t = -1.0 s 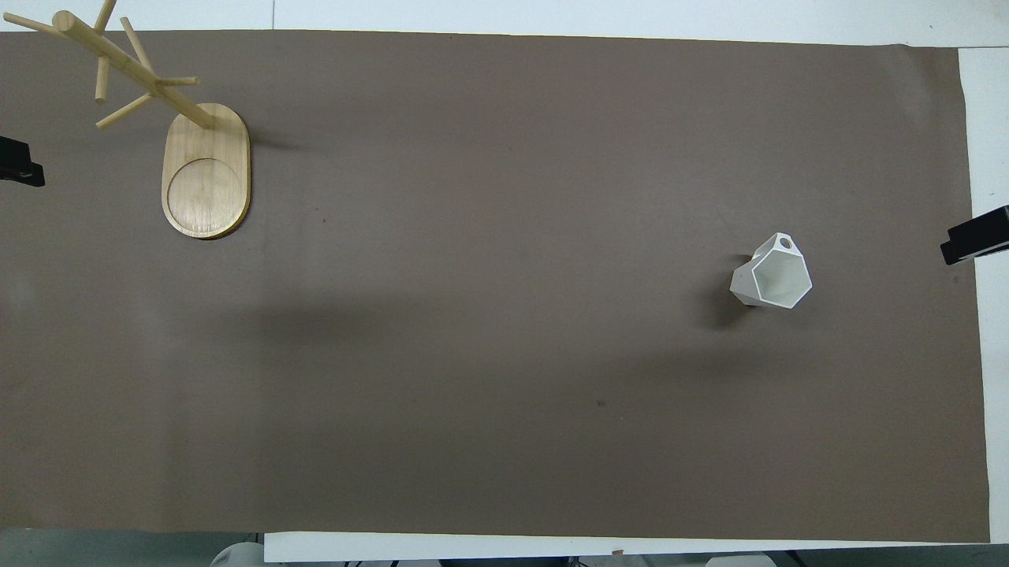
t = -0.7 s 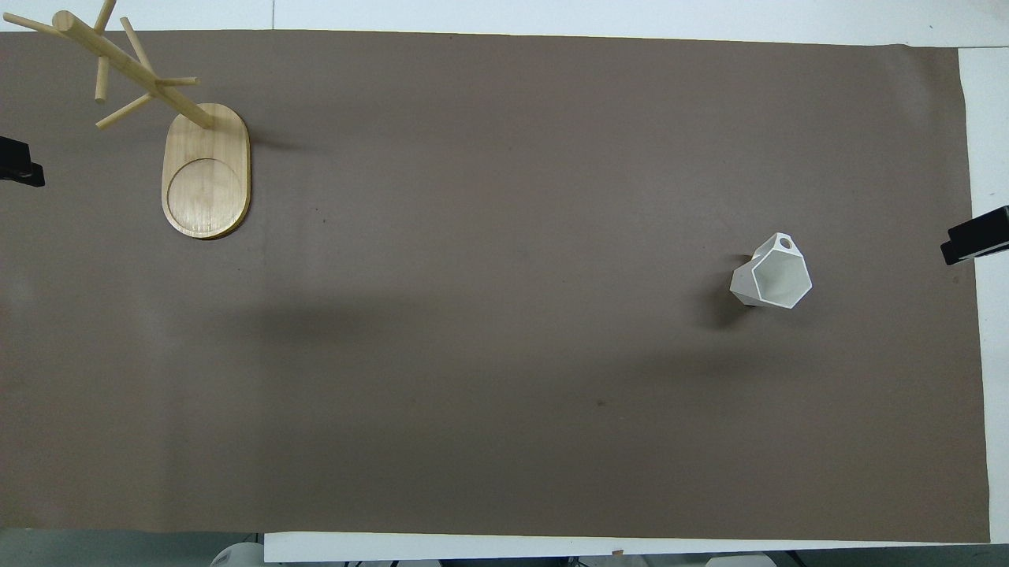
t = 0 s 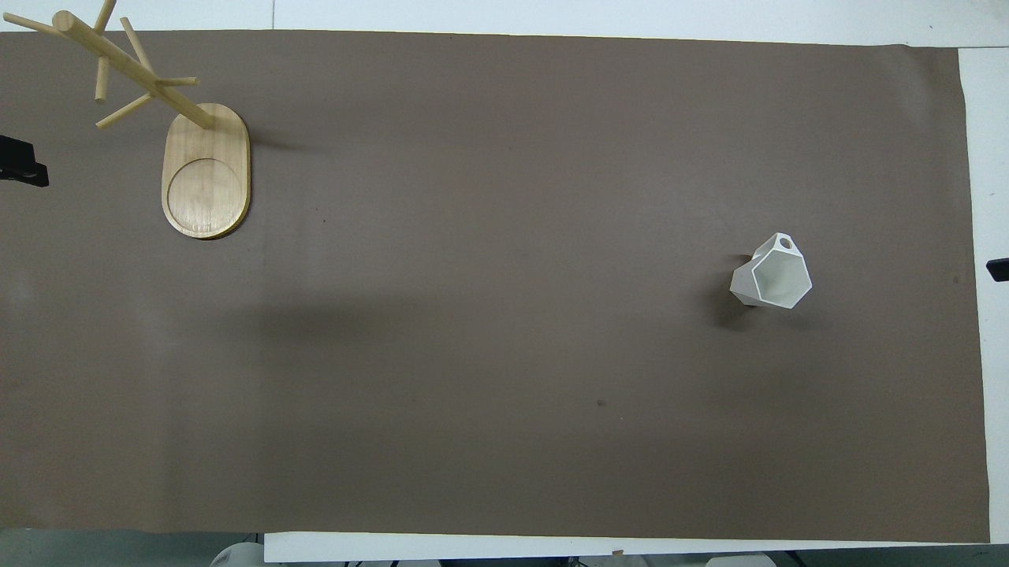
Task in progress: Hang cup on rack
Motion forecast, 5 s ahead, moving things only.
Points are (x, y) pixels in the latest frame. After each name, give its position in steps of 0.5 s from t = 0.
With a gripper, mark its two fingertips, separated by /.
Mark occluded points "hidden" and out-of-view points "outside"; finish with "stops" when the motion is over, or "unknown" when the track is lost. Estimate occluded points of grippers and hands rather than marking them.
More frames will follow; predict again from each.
white faceted cup: (772, 274) (772, 274) (772, 274) (771, 273) (767, 274) (748, 272) (689, 243) (582, 200) (495, 206) (449, 209) (449, 209)
robot's left gripper: (34, 175)/outside (56, 175)/outside (45, 175)/outside (45, 175)/outside (45, 177)/outside (43, 179)/outside (103, 179)/(16, 189) (327, 174)/(254, 195) (458, 174)/(392, 197) (452, 195)/(388, 217) (439, 211)/(392, 226)
robot's right gripper: outside/(994, 268) (913, 245)/(909, 307) (793, 251)/(791, 308) (781, 252)/(778, 308) (753, 253)/(753, 311) (736, 264)/(737, 311) (670, 229)/(674, 278) (553, 180)/(548, 230) (466, 185)/(452, 237) (448, 192)/(432, 244) (447, 192)/(431, 244)

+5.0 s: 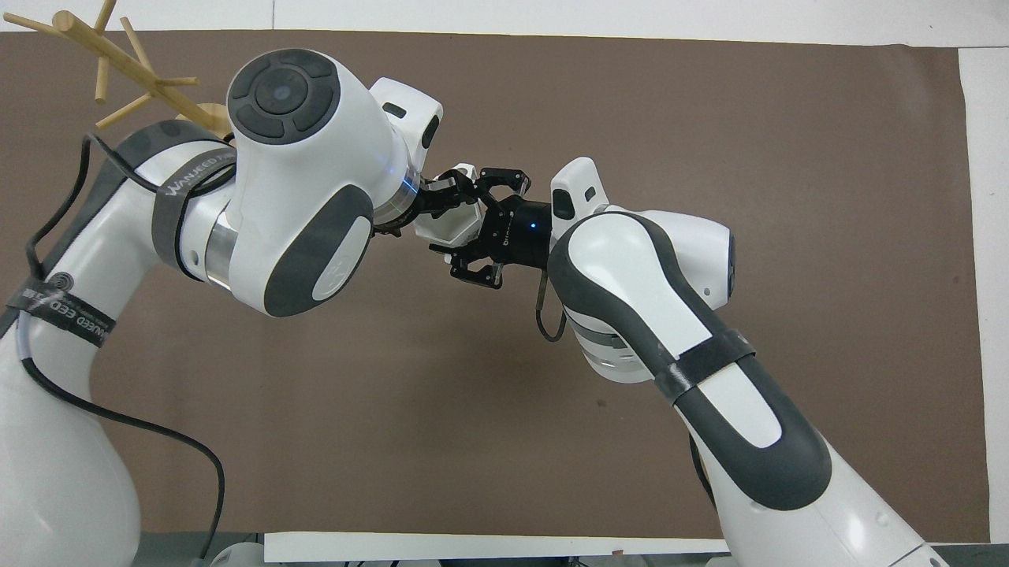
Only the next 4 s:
white faceted cup: (449, 209) (445, 209) (425, 193) (295, 135) (235, 116) (225, 111) (200, 108) (201, 94) (199, 105)
robot's left gripper: (438, 211)/(393, 226) (420, 215)/(412, 218) (401, 204)/(396, 206) (267, 156)/(263, 159) (206, 142)/(203, 146) (201, 128)/(198, 131) (171, 125)/(168, 129) (163, 111)/(133, 141) (66, 174)/outside
robot's right gripper: (447, 192)/(431, 244) (443, 194)/(427, 246) (456, 179)/(435, 243) (557, 134)/(541, 203) (730, 144)/(721, 209) (857, 161)/(830, 226) outside/(947, 273) outside/(991, 281) outside/(974, 276)

